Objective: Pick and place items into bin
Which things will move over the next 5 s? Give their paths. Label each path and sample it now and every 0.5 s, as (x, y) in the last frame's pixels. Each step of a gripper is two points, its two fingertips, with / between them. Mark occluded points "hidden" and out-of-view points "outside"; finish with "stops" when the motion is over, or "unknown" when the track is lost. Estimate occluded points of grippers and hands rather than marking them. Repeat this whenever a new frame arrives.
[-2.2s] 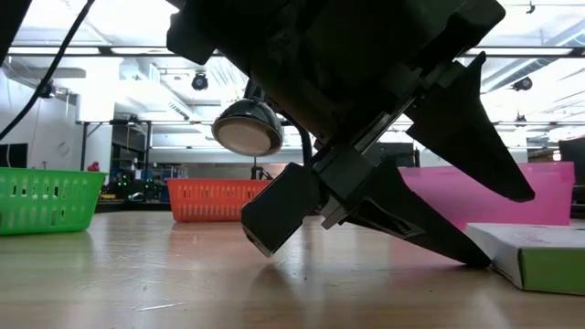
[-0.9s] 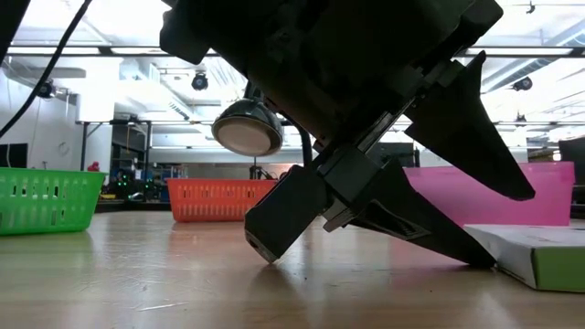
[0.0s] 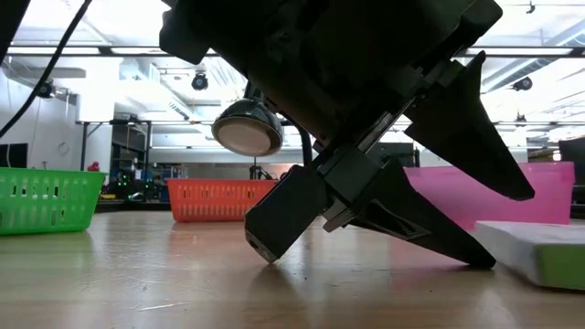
green and white Acer box: (556, 251) (565, 256) (563, 245) (574, 234) hidden hidden (576, 208) (576, 212) (576, 210) (576, 215) (574, 247)
robot's left gripper: (520, 229)/(483, 291) (532, 220)/(497, 284) (583, 214)/(543, 289) outside outside outside outside outside outside outside outside

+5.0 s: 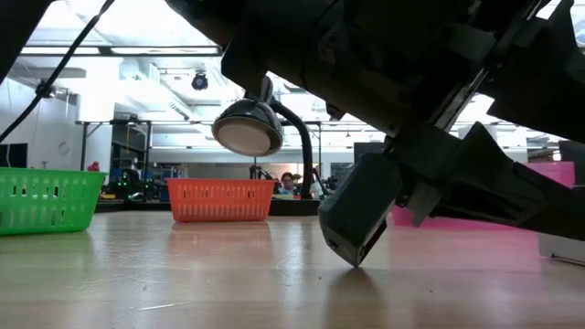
robot's left gripper: outside outside outside outside outside outside outside outside (560, 228)/(532, 283) (539, 210)/(515, 263) (519, 207)/(493, 261)

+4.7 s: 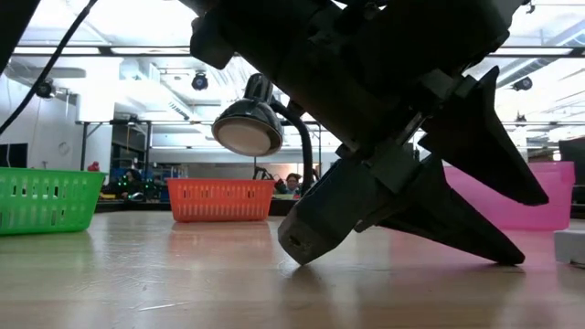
green and white Acer box: (576, 248) (559, 250) (541, 249) (538, 248) (525, 247) (544, 199) (498, 272) (498, 272) (498, 272) (493, 272) (479, 270)
robot's left gripper: (535, 212)/(511, 265) (478, 187)/(456, 234) (438, 186)/(414, 227) (432, 180)/(412, 219) (436, 173)/(420, 208) (435, 178)/(416, 213) (433, 166)/(416, 201) (407, 44)/(396, 56) (371, 67)/(345, 73) (366, 61)/(336, 65) (358, 69)/(329, 74)

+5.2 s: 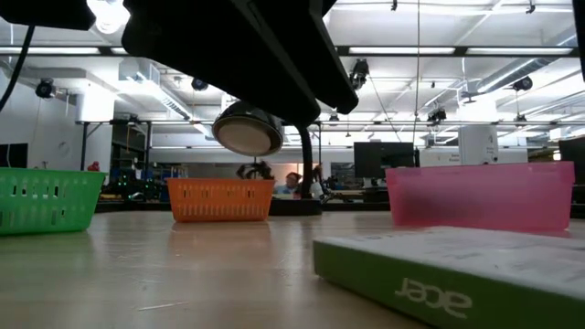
green and white Acer box: (473, 270) (454, 267) (447, 267) (444, 267) (442, 267) (445, 267) (448, 265) (450, 265) (461, 266) (482, 273) (497, 280)
robot's left gripper: (358, 70)/(329, 74) (358, 71)/(330, 75) (349, 81)/(321, 90) (343, 93)/(317, 106) (338, 104)/(312, 119) (338, 106)/(312, 121) (313, 157)/(282, 182) (327, 188)/(289, 231) (375, 257)/(321, 322) (421, 231)/(374, 290) (421, 241)/(413, 251)
robot's right gripper: outside (583, 239)/(522, 184) outside/(581, 139) outside outside outside outside outside outside outside outside

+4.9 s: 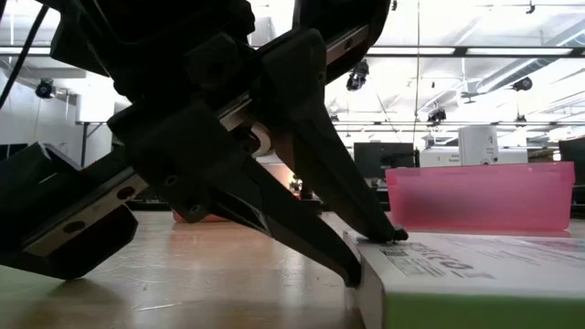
green and white Acer box: (494, 279) (521, 268) (536, 265) (530, 269) (520, 269) (507, 275) (504, 282) (503, 288) (501, 292) (494, 283) (495, 251)
robot's left gripper: (417, 245)/(404, 260) (446, 215)/(442, 221) (454, 196)/(452, 200) (447, 204)/(443, 210) (456, 192)/(422, 242) (455, 308)/outside (518, 274)/outside outside/(506, 312) (573, 133)/(499, 234) (540, 131)/(471, 220) (462, 136)/(443, 186)

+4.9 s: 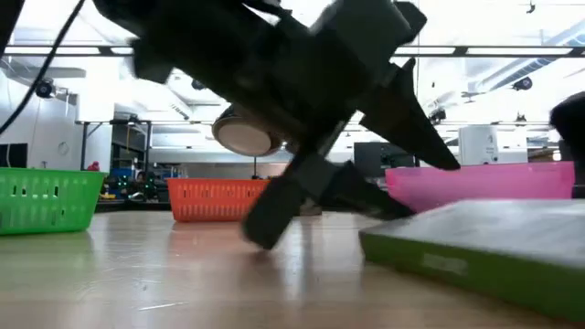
green and white Acer box: (495, 251) (494, 251) (491, 245) (487, 233) (480, 201) (477, 180) (472, 162) (466, 146) (443, 129) (438, 133) (432, 135)
robot's left gripper: (463, 136)/(442, 188) (463, 141)/(441, 192) (466, 152)/(446, 202) (462, 158)/(442, 207) (457, 164)/(437, 212) (454, 167)/(435, 214) (453, 170)/(433, 217) (451, 172)/(432, 218) (460, 172)/(441, 219) (456, 173)/(440, 218) (454, 173)/(437, 218)
robot's right gripper: outside outside outside outside outside outside/(579, 185) (568, 136)/(514, 119) (535, 133)/(491, 113) (494, 150)/(463, 124) (495, 147)/(459, 119) (531, 97)/(484, 75)

